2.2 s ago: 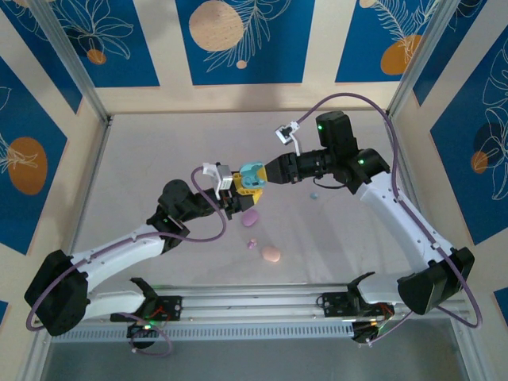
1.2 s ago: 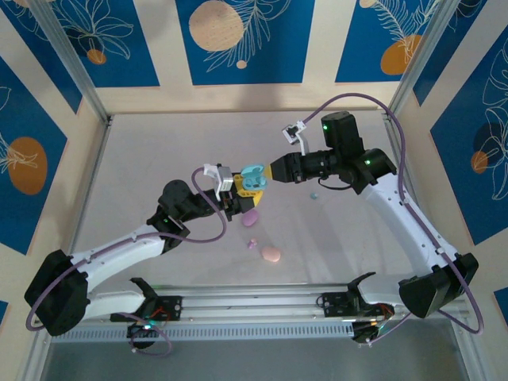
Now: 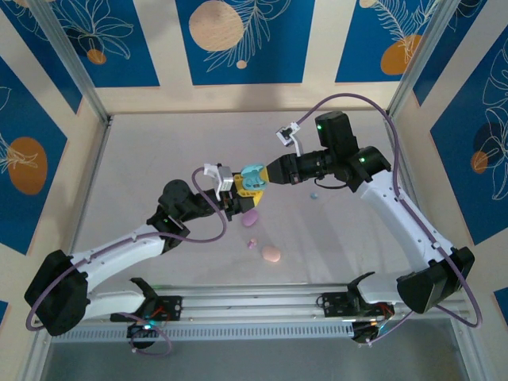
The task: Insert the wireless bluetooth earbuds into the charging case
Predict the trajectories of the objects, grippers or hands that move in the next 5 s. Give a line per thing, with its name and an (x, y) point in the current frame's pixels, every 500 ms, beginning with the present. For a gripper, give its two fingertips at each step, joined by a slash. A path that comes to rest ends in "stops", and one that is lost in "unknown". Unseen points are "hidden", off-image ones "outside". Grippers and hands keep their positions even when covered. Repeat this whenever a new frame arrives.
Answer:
blue earbud: (314, 196) (314, 196) (314, 196) (314, 196) (313, 197) (311, 196) (310, 196) (306, 207) (306, 214) stops
robot's right gripper: (260, 176)/(263, 176) (280, 168)/(284, 166) (319, 178)/(327, 184) (315, 185)/(323, 189) (308, 195)/(314, 197) (301, 195)/(308, 197) (304, 187)/(312, 190) (295, 202)/(301, 203) (300, 201)/(309, 203) (303, 209)/(312, 214) (302, 210)/(310, 216)

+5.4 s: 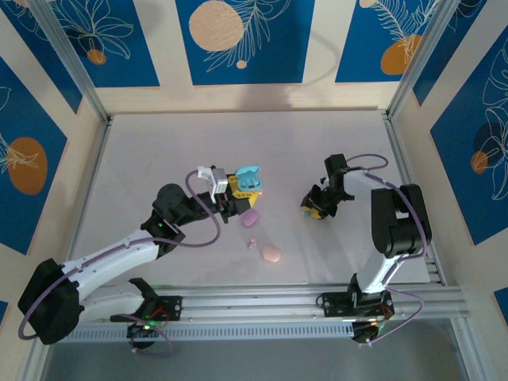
blue earbud: (306, 213) (304, 212) (300, 212) (298, 209) (293, 201) (277, 195) (261, 188) (252, 185) (252, 185) (252, 186) hidden
robot's right gripper: (303, 209)/(310, 214) (302, 209)/(308, 213) (299, 208)/(304, 211) (298, 207)/(301, 210) (298, 192)/(301, 194) (282, 159)/(286, 159) (260, 179)/(264, 178) (255, 185)/(258, 184) (255, 183)/(259, 182) (253, 186)/(258, 184) (251, 187)/(258, 184)

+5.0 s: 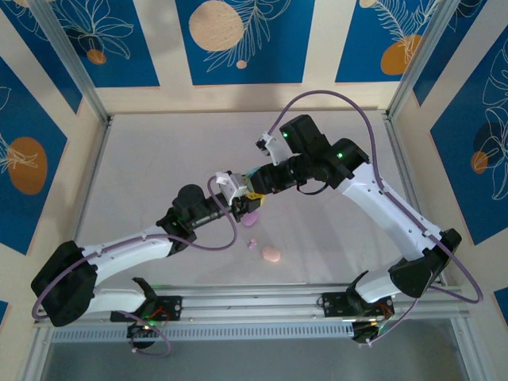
blue charging case: (256, 180) (256, 180) (258, 184) (259, 186) (259, 184) (260, 183) (262, 182) (273, 183) (286, 184) (291, 184) (294, 183)
robot's left gripper: (260, 182)/(265, 191) (260, 181)/(265, 190) (261, 186)/(266, 196) (261, 184)/(266, 194) (261, 181)/(266, 191) (264, 179)/(268, 189) (265, 179)/(269, 190) (257, 174)/(269, 193) (236, 171)/(253, 187) (230, 178)/(248, 191) (227, 176)/(246, 189)
robot's right gripper: (251, 187)/(258, 184) (260, 175)/(267, 172) (266, 155)/(275, 157) (259, 173)/(266, 175) (261, 183)/(266, 186) (260, 180)/(262, 186) (263, 179)/(263, 183) (276, 166)/(278, 170) (289, 181)/(293, 186) (287, 178)/(291, 182) (291, 178)/(299, 185)

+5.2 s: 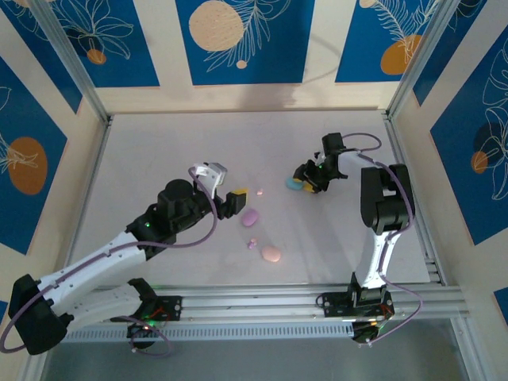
pink charging case: (271, 254) (271, 254) (271, 254) (271, 254) hidden hidden hidden hidden hidden hidden (262, 190)
robot's left gripper: (226, 175)/(245, 188) (218, 174)/(239, 185) (201, 177)/(223, 182) (199, 176)/(221, 181) (200, 178)/(222, 183) (198, 179)/(220, 183) (198, 179)/(219, 183) (197, 179)/(219, 183) (236, 176)/(249, 183) (252, 180)/(261, 188) (259, 186)/(264, 191)
robot's right gripper: (295, 180)/(304, 186) (288, 185)/(299, 189) (266, 243)/(279, 239) (262, 252)/(275, 247) (263, 261)/(276, 254) (263, 263)/(275, 254) (263, 261)/(273, 252) (261, 256)/(269, 249) (261, 215)/(268, 206) (258, 203)/(265, 193) (258, 198)/(265, 188)

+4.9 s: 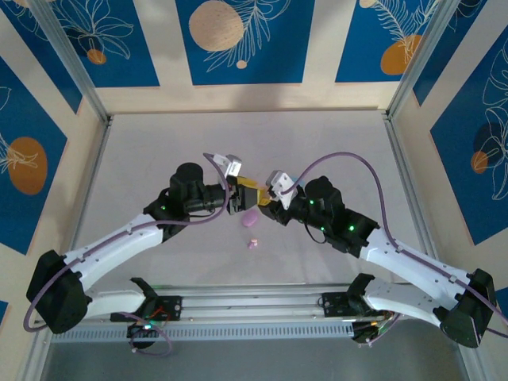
pink charging case: (261, 190) (264, 186) (266, 182) (269, 177) (266, 182) (263, 187) stops
robot's left gripper: (259, 186)/(264, 191) (262, 184)/(264, 186) (260, 173)/(263, 173) (262, 171)/(264, 172) (257, 172)/(262, 177) (251, 187)/(257, 204) (258, 189)/(262, 204) (260, 192)/(261, 200) (259, 190)/(261, 199) stops
robot's right gripper: (258, 198)/(265, 188) (259, 197)/(268, 184) (265, 191)/(275, 175) (265, 184)/(273, 171) (269, 183)/(274, 172) (265, 198)/(265, 188) (264, 201)/(263, 190) (264, 201)/(263, 190) (267, 201)/(267, 186) (269, 201)/(269, 186) (269, 198)/(268, 190)

